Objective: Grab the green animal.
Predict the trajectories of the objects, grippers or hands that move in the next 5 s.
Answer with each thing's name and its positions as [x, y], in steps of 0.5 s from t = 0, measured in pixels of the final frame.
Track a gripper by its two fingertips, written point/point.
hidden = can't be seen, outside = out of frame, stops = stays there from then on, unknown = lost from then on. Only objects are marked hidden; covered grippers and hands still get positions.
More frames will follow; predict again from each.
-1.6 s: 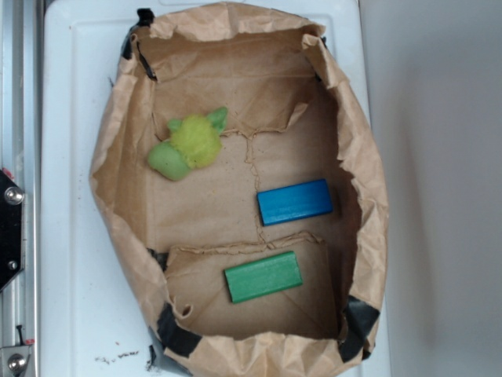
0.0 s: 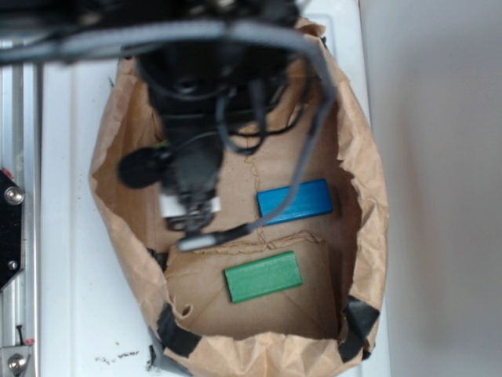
green plush turtle: [187, 145] [187, 145] [187, 145] [187, 145] [187, 145] [188, 146] [189, 148] [187, 150] [191, 155] [142, 163] [140, 168]
black robot gripper: [191, 204]/[182, 80] [219, 191]/[206, 85] [191, 194]/[178, 97] [175, 196]/[161, 102] [190, 193]/[175, 103] [220, 186]/[204, 107] [220, 175]/[207, 118] [217, 161]/[208, 132] [227, 163]/[217, 132] [184, 171]/[173, 135] [186, 176]/[175, 136]

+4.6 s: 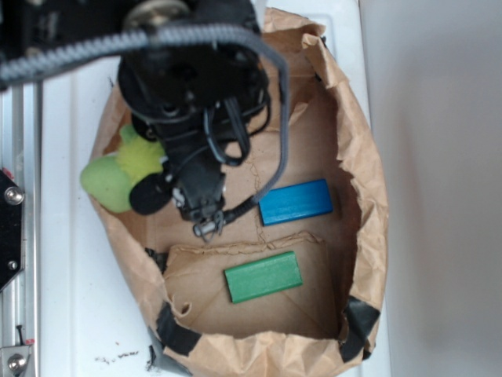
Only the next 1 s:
green plush turtle: [132, 165] [143, 168] [162, 171]
black robot gripper: [175, 173]/[165, 136] [189, 177]/[179, 136] [209, 180]/[199, 136]

